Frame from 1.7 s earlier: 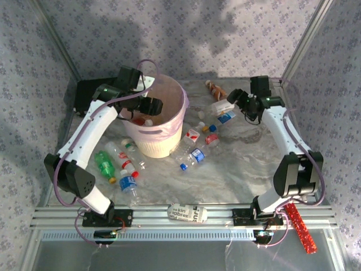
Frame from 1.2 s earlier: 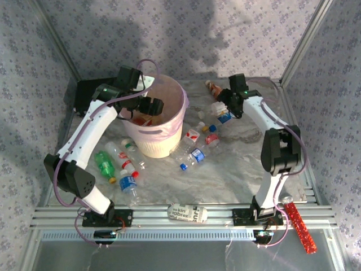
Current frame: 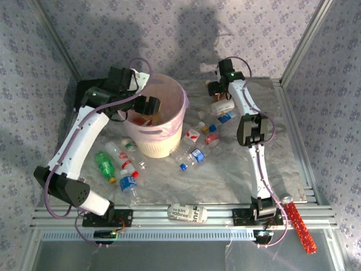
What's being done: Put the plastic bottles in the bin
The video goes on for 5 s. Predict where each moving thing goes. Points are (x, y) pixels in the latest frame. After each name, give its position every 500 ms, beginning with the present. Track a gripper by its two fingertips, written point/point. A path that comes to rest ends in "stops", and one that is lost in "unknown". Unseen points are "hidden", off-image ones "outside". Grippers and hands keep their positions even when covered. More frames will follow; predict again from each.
brown coffee bottle: (217, 92) (217, 91) (217, 89) (217, 75) (201, 67) (171, 82) (160, 92) (156, 96) (153, 103) (151, 110) (150, 115)
robot's left gripper: (139, 99)/(157, 105) (139, 99)/(156, 105) (139, 99)/(156, 104) (139, 94)/(158, 98) (146, 82)/(163, 81) (149, 81)/(163, 76) (153, 78)/(158, 75) (147, 76)/(152, 74) (142, 78)/(148, 77) (150, 93)/(159, 95) (146, 94)/(162, 99)
robot's right gripper: (213, 92)/(228, 89) (212, 97)/(225, 96) (216, 98)/(225, 97) (221, 78)/(232, 76) (206, 79)/(217, 76) (171, 100)/(181, 93) (164, 105)/(173, 98) (162, 105)/(178, 92) (210, 88)/(230, 88) (236, 94)/(252, 105) (233, 109)/(245, 120)

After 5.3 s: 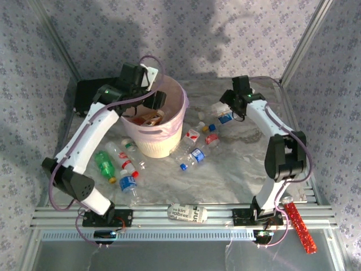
clear bottle with white and yellow label: (217, 109) (217, 109) (217, 109) (219, 108) (220, 98) (206, 82) (177, 87) (158, 103) (147, 111) (148, 110) (152, 109)
robot's left gripper: (144, 92)/(162, 98) (135, 93)/(153, 100) (135, 94)/(153, 101) (133, 94)/(152, 101) (136, 95)/(154, 101) (142, 92)/(160, 96) (115, 100)/(134, 100) (118, 115)/(135, 113) (119, 112)/(136, 110) (121, 112)/(137, 109) (128, 111)/(144, 109)
robot's right gripper: (226, 100)/(238, 109) (215, 99)/(231, 109) (213, 101)/(228, 109) (216, 103)/(227, 110) (219, 91)/(229, 97) (207, 71)/(219, 75) (161, 74)/(173, 72) (143, 101)/(155, 96) (139, 106)/(158, 96) (165, 78)/(188, 74) (242, 107)/(258, 122)

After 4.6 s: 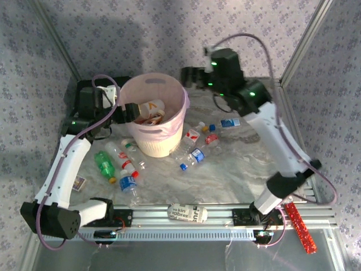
bin with pink liner: (155, 114) (160, 113) (165, 113) (167, 112) (169, 112) (170, 112) (171, 112) stops
brown coffee bottle: (151, 120) (156, 119) (161, 118) (164, 117) (165, 117) (167, 117) (168, 117) stops
clear bottle with white and yellow label: (148, 110) (153, 109) (158, 108) (160, 108) (162, 107) (163, 107) (164, 107) (166, 108) (167, 108) hidden (167, 108)
clear bottle with light blue label and blue cap: (228, 125) (228, 125) (228, 125) (231, 120) (235, 112) (238, 105) (221, 104) (198, 104) (175, 104) (171, 104) (174, 107)
clear bottle with red label and yellow cap: (212, 141) (214, 140) (215, 140) (216, 141) (217, 141) (218, 142) (219, 143) stops
clear bottle with dark blue label and blue cap: (195, 158) (198, 159) (201, 161) (203, 161) (203, 161) (204, 161) (205, 162) (206, 163) stops
clear bottle with red and white label and white cap: (187, 142) (191, 143) (194, 144) (195, 144) (196, 145) (197, 145) (198, 145) stops
robot's left gripper: (121, 112)/(138, 109) (129, 110)/(145, 109) (133, 109)/(149, 108) (135, 108)/(151, 107) (136, 107)/(152, 106) (137, 107)/(153, 106) (141, 107)/(157, 106) stops
robot's right gripper: (184, 73)/(208, 73) (241, 109)/(256, 125) (230, 115)/(243, 130) (226, 119)/(237, 133) (228, 121)/(235, 130) (235, 105)/(243, 114) (210, 75)/(222, 80) (166, 81)/(179, 80) (165, 100)/(176, 98) (166, 111)/(183, 108) (163, 104)/(184, 100)

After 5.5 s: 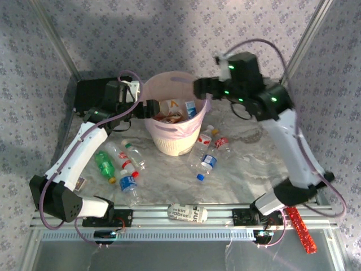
clear bottle with red label and yellow cap: (222, 143) (222, 143) (222, 143) (234, 142) (236, 124) (222, 98) (183, 96) (177, 104) (178, 113) stops
robot's right gripper: (197, 85)/(221, 82) (227, 131)/(245, 134) (218, 144)/(233, 147) (225, 147)/(237, 150) (233, 130)/(245, 133) (212, 93)/(224, 93) (174, 99)/(185, 97) (169, 106)/(186, 103) (173, 94)/(195, 90) (210, 123)/(232, 123) (207, 161)/(226, 163)

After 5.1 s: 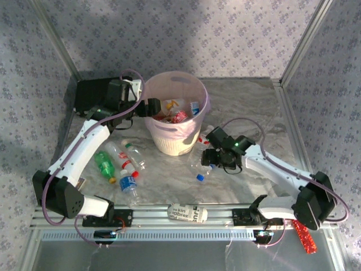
clear bottle with dark blue label and blue cap: (208, 164) (209, 163) (216, 159) (223, 159) (227, 154) (230, 127) (215, 86) (200, 92) (184, 98) stops
robot's right gripper: (206, 161)/(224, 164) (207, 163)/(222, 165) (213, 159)/(225, 163) (215, 161)/(226, 164) (221, 161)/(231, 164) (227, 128)/(238, 131) (197, 85)/(209, 85) (172, 99)/(183, 98) (168, 99)/(189, 96) (213, 100)/(236, 102) (207, 145)/(224, 149)

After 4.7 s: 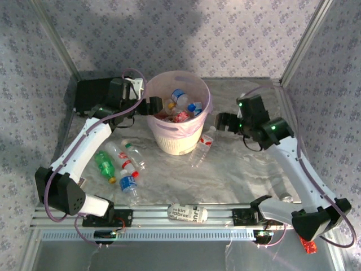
bin with pink liner: (177, 112) (178, 112) (178, 112) (179, 112) (180, 111) (184, 111) (188, 112) stops
brown coffee bottle: (173, 117) (173, 117) (174, 117) (174, 117) (176, 117) (179, 117) (183, 118) hidden hidden hidden hidden
clear bottle with white and yellow label: (171, 107) (171, 107) (172, 107) (173, 107) (174, 106) (178, 106) (182, 107) hidden hidden hidden hidden
clear bottle with light blue label and blue cap: (196, 111) (196, 111) (197, 111) (198, 111) (199, 110) (203, 111) (206, 112) stops
clear bottle with red label and yellow cap: (180, 116) (181, 116) (181, 115) (182, 115) (184, 115) (187, 115) (191, 116) stops
clear bottle with dark blue label and blue cap: (182, 99) (183, 99) (184, 99) (184, 99) (185, 99) (190, 99) (193, 100) stops
clear bottle with red and white label and white cap: (202, 147) (202, 147) (211, 147) (223, 145) (235, 119) (216, 75) (191, 89) (185, 98) (180, 106) stops
robot's left gripper: (146, 104)/(161, 103) (146, 104)/(162, 103) (147, 104)/(162, 103) (147, 104)/(163, 103) (148, 103)/(163, 102) (153, 103)/(169, 102) (157, 103)/(173, 103) (154, 95)/(173, 96) (116, 111)/(137, 108) (99, 163)/(112, 149) (99, 168)/(112, 155)
robot's right gripper: (219, 121)/(240, 125) (201, 146)/(216, 150) (198, 151)/(213, 154) (217, 152)/(228, 156) (231, 134)/(241, 138) (207, 88)/(219, 89) (187, 100)/(198, 100) (187, 96)/(205, 95) (208, 84)/(227, 86) (226, 94)/(243, 99) (229, 95)/(244, 101)

